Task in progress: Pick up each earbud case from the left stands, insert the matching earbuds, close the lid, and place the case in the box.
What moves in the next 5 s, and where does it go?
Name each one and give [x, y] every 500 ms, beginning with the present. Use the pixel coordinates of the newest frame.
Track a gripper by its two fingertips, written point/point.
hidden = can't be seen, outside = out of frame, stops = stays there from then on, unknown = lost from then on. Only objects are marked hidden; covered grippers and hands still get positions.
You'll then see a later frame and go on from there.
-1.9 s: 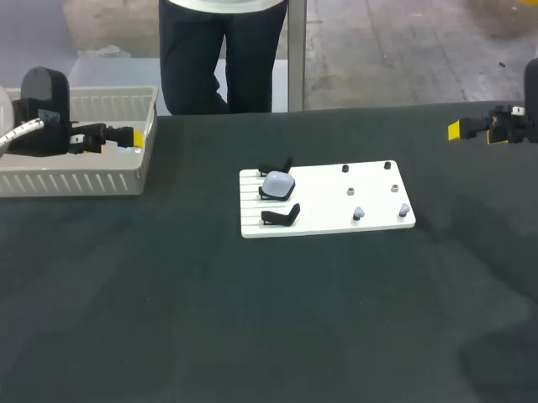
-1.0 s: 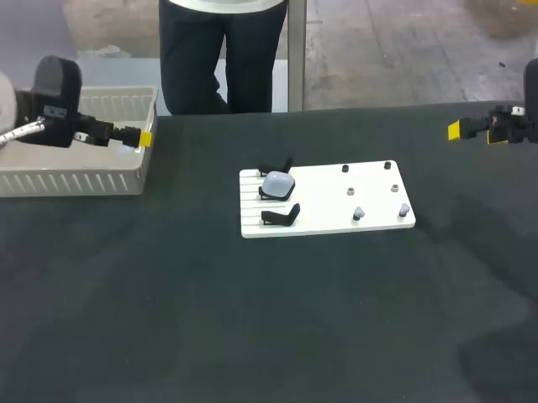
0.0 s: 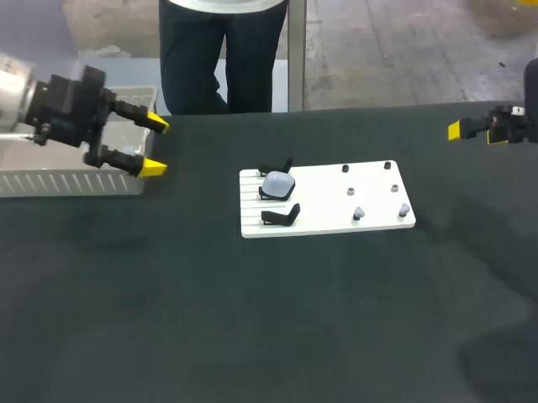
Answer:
robot's left gripper: [164, 129]/[162, 167] [207, 144]/[208, 179] [214, 157]/[218, 194] [228, 168]/[232, 204] [252, 173]/[256, 208] [263, 170]/[268, 204] [270, 174]/[273, 195] [275, 177]/[276, 194] [279, 179]/[279, 195] [281, 183]/[281, 194] [280, 186]/[280, 194]

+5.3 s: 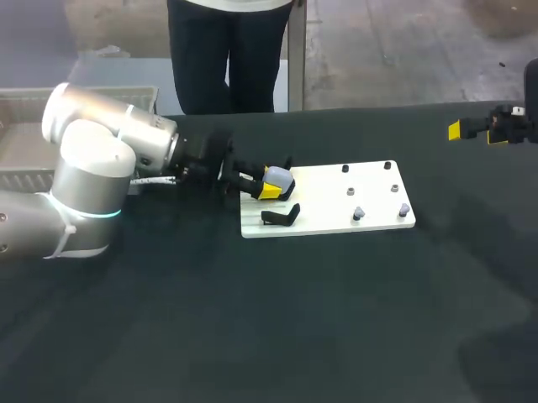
lavender earbud case: [277, 180] [272, 160] [291, 156] [311, 152] [326, 148] [318, 148] [304, 148] [296, 148] stops
robot's left gripper: [280, 183]/[279, 191] [275, 163]/[274, 172] [292, 154]/[293, 163] [321, 146]/[323, 156] [331, 150]/[332, 160] [327, 151]/[328, 161] [309, 154]/[311, 164] [300, 153]/[301, 163] stops
robot's right gripper: [452, 136]/[489, 139] [451, 137]/[488, 140] [403, 149]/[441, 146] [360, 161]/[397, 154] [336, 155]/[371, 147] [340, 143]/[374, 136] [382, 171]/[420, 164] [405, 196]/[450, 188] [404, 217]/[453, 201] [390, 223]/[437, 202] [396, 218]/[418, 208]

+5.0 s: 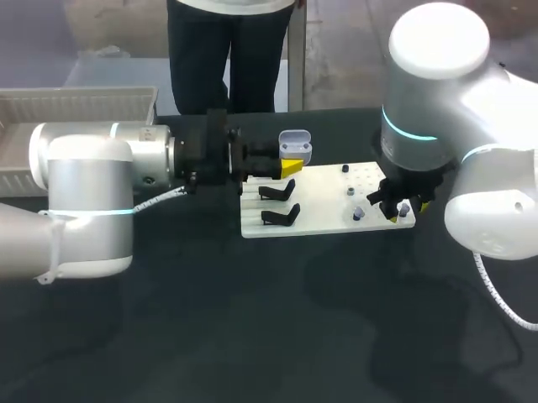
lavender earbud: [404, 209] [404, 209] [405, 209] [406, 207] [405, 192] [394, 173] [383, 161] [375, 159] [365, 157] [358, 156] [349, 153]
robot's right gripper: [396, 218]/[418, 208] [397, 218]/[418, 209] [400, 217]/[416, 210] [405, 215]/[413, 211] [405, 199]/[414, 195] [384, 175]/[393, 171] [380, 168]/[389, 163] [372, 166]/[382, 164] [360, 166]/[371, 168] [355, 160]/[365, 164] [352, 159]/[361, 163]

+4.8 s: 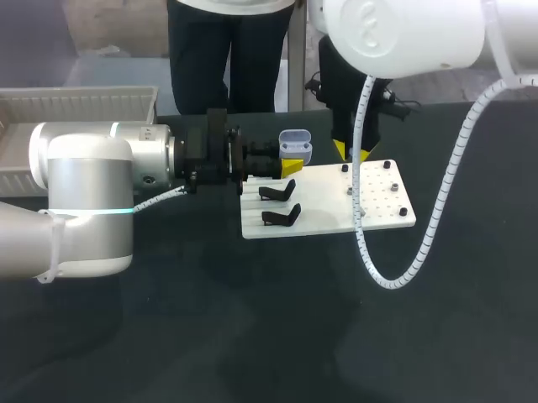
lavender earbud: [352, 154] [343, 151] [319, 135] [304, 137] [302, 139] [300, 141] [300, 141] [299, 142] [300, 143] stops
robot's right gripper: [351, 159]/[361, 163] [344, 156]/[353, 160] [317, 136]/[327, 139] [304, 138]/[314, 140] [303, 140]/[312, 142] [301, 143]/[310, 145] [302, 141]/[311, 143] [300, 142]/[310, 144] stops

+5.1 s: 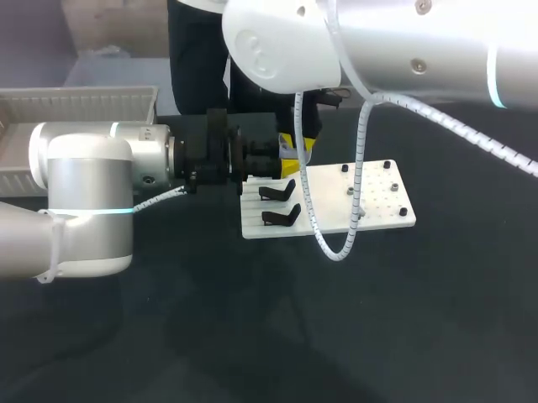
robot's right gripper: [299, 146]/[310, 149] [288, 140]/[304, 144] [280, 144]/[337, 154] [309, 152]/[370, 170] [318, 156]/[378, 177] [348, 196]/[404, 214] [340, 212]/[391, 229] [338, 211]/[386, 228] [346, 213]/[377, 224] [350, 215]/[370, 221] [352, 214]/[367, 219]

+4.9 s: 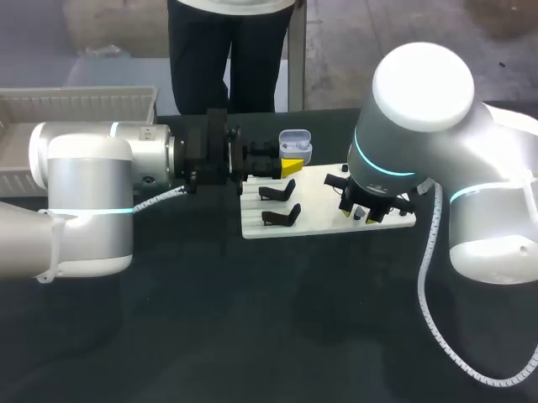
lavender earbud: [359, 212] [359, 212] [359, 212] [359, 207] [352, 186] [340, 165] [310, 144] [298, 140] [294, 142] [291, 144] [290, 144]
robot's right gripper: [351, 214]/[368, 220] [353, 214]/[366, 219] [356, 214]/[364, 217] [356, 210]/[365, 212] [356, 198]/[367, 199] [335, 169]/[346, 170] [303, 147]/[313, 147] [292, 143]/[302, 142] [291, 145]/[301, 143] [284, 139]/[293, 137] [285, 138]/[294, 136]

